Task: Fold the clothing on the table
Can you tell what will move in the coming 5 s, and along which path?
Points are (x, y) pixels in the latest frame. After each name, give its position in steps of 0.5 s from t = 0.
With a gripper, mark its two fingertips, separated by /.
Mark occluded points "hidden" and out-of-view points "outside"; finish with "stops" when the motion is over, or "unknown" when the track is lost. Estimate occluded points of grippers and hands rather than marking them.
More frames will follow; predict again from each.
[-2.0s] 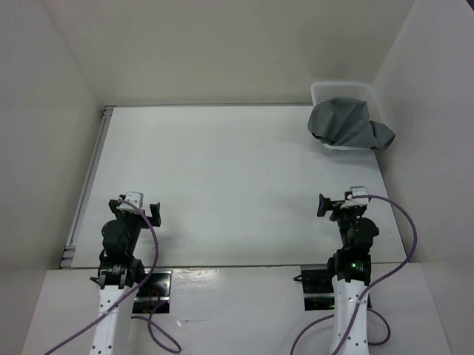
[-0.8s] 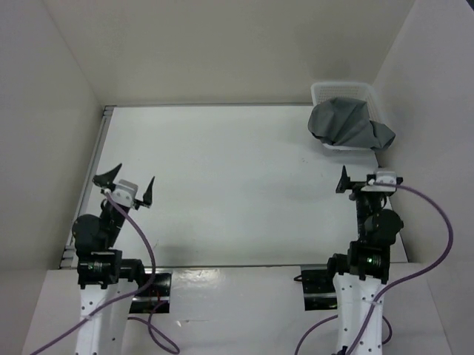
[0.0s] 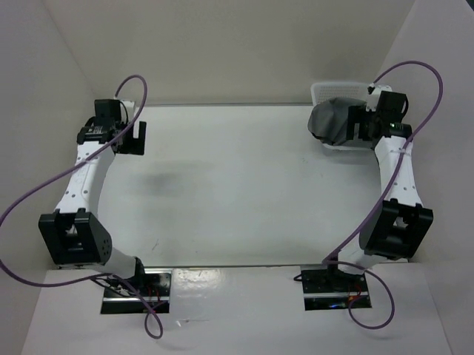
grey pleated skirt: (348, 124) (348, 124) (348, 123) (345, 115) (321, 135) (264, 197) (262, 200) (262, 200) (262, 199) (266, 196) (280, 178)
robot's left gripper: (113, 147)/(140, 149) (117, 155)/(143, 156) (120, 164)/(146, 166) (123, 162)/(148, 165) (121, 166)/(146, 170) (124, 176)/(148, 182) (129, 176)/(153, 184) stops
robot's right gripper: (351, 133)/(378, 133) (346, 125)/(371, 125) (358, 121)/(358, 121) (379, 57)/(379, 57) (270, 127)/(274, 121) (252, 198)/(258, 179) (284, 212)/(297, 196) (292, 192)/(308, 181) (285, 196)/(299, 188) (295, 183)/(295, 183) (284, 117)/(284, 117)

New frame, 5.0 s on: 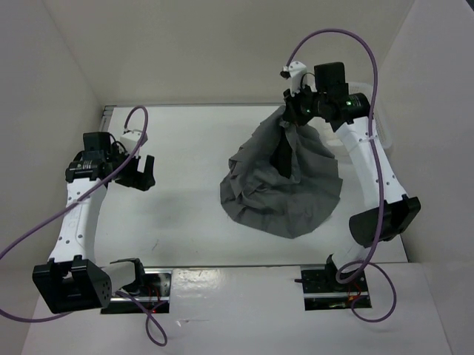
grey pleated skirt: (281, 180) (252, 151) (248, 147) (285, 120) (277, 121) (231, 154) (228, 153) (238, 145) (242, 143) stops
robot's left gripper: (132, 174)/(154, 182) (130, 175)/(153, 183) (127, 177)/(150, 185) (128, 179)/(151, 186) (128, 178)/(151, 186) (126, 177)/(150, 185) (130, 177)/(153, 186) (167, 169)/(181, 175) (185, 146)/(197, 143) (188, 145)/(199, 140) (194, 140)/(204, 136)
robot's right gripper: (284, 117)/(284, 117) (263, 89)/(263, 89) (231, 113)/(231, 113) (293, 78)/(293, 78) (239, 119)/(239, 119) (193, 144)/(193, 144) (237, 110)/(250, 105) (257, 115)/(274, 106) (332, 147)/(351, 143) (352, 151)/(372, 150) (359, 152)/(379, 152)

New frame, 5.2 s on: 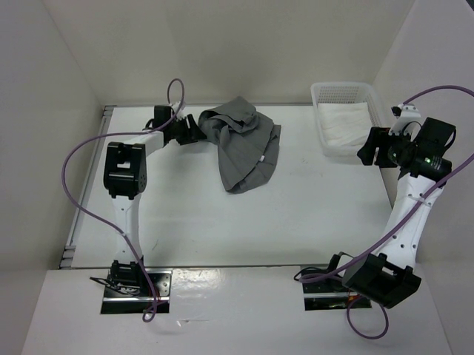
grey pleated skirt: (242, 143) (242, 143) (240, 143) (242, 148) (247, 158) (249, 163) stops
robot's left gripper: (199, 141)/(207, 138) (202, 141)/(208, 139) (201, 138)/(201, 138) (196, 147)/(196, 147) (209, 178)/(209, 178) (207, 190)/(207, 190) stops
robot's right gripper: (359, 152)/(379, 153) (358, 152)/(378, 152) (360, 152)/(380, 153) (351, 146)/(368, 144) (281, 148)/(292, 140) (249, 126)/(258, 122) (229, 142)/(236, 138) (229, 143)/(237, 139) (230, 141)/(239, 136) (232, 135)/(243, 130) (230, 142)/(240, 138)

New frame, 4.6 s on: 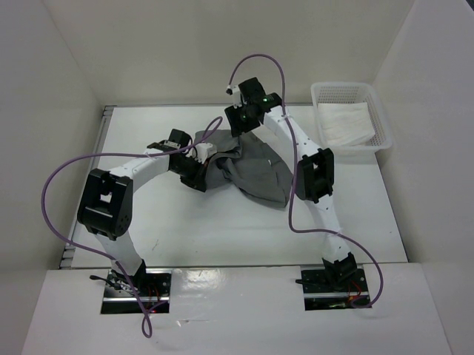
grey pleated skirt: (248, 164) (248, 164) (248, 165) (247, 164) (238, 154) (235, 140) (243, 159) (262, 187) (265, 192) (264, 178) (263, 163)
robot's left gripper: (206, 191)/(206, 191) (206, 191)/(206, 191) (206, 191)/(206, 191) (206, 192)/(206, 192) (198, 166)/(198, 166) (163, 119)/(163, 119) (150, 124)/(150, 124) (145, 157)/(145, 157) (159, 170)/(166, 175) (190, 158)/(198, 164) (252, 167)/(259, 176)
robot's right gripper: (232, 136)/(243, 131) (230, 143)/(240, 139) (231, 146)/(240, 142) (234, 147)/(237, 146) (236, 124)/(237, 124) (275, 83)/(276, 82) (287, 118)/(287, 117) (303, 146)/(303, 145) (297, 140)/(298, 139) (287, 109)/(288, 109) (284, 113)/(289, 112)

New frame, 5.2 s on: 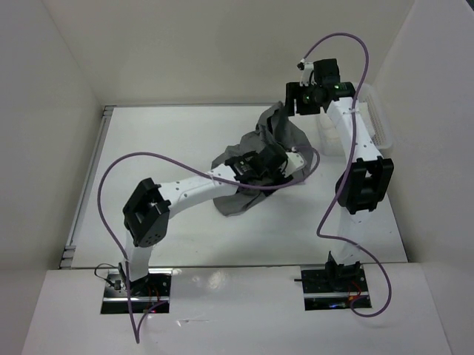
grey pleated skirt: (261, 161) (261, 160) (261, 160) (261, 160) (261, 160) (261, 160) (261, 160) (261, 160) (258, 162) (245, 164) (233, 166)
robot's left gripper: (267, 176)/(274, 187) (271, 176)/(279, 186) (278, 178)/(288, 186) (291, 178)/(302, 185) (288, 180)/(298, 187) (287, 175)/(297, 181) (288, 176)/(295, 181) (293, 178)/(293, 178) (288, 141)/(288, 141) (201, 127)/(201, 127) (176, 184)/(176, 184)
robot's right gripper: (284, 114)/(300, 113) (345, 120)/(370, 125) (354, 135)/(381, 141) (353, 136)/(379, 143) (352, 136)/(378, 142) (353, 135)/(379, 140) (353, 134)/(378, 140) (353, 136)/(377, 141) (350, 135)/(373, 140) (347, 129)/(368, 132) (313, 129)/(334, 126)

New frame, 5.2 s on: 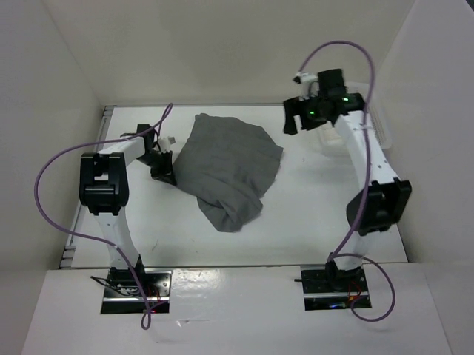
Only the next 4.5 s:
grey pleated skirt: (228, 166) (225, 169) (223, 172) (221, 175) (221, 179) (224, 200) (225, 208) stops
robot's left gripper: (176, 184)/(176, 184) (162, 186)/(162, 186) (170, 190)/(170, 190) (170, 192)/(170, 192) (170, 192)/(170, 192) (170, 184)/(170, 184) (176, 181)/(176, 181) (166, 180)/(180, 183) (168, 181)/(182, 183) (172, 181)/(182, 180)
robot's right gripper: (284, 131)/(303, 125) (227, 131)/(239, 124) (212, 153)/(223, 145) (217, 151)/(229, 142) (219, 158)/(233, 148) (248, 193)/(266, 181) (240, 177)/(256, 162) (228, 165)/(243, 151) (229, 163)/(244, 150) (230, 159)/(245, 145)

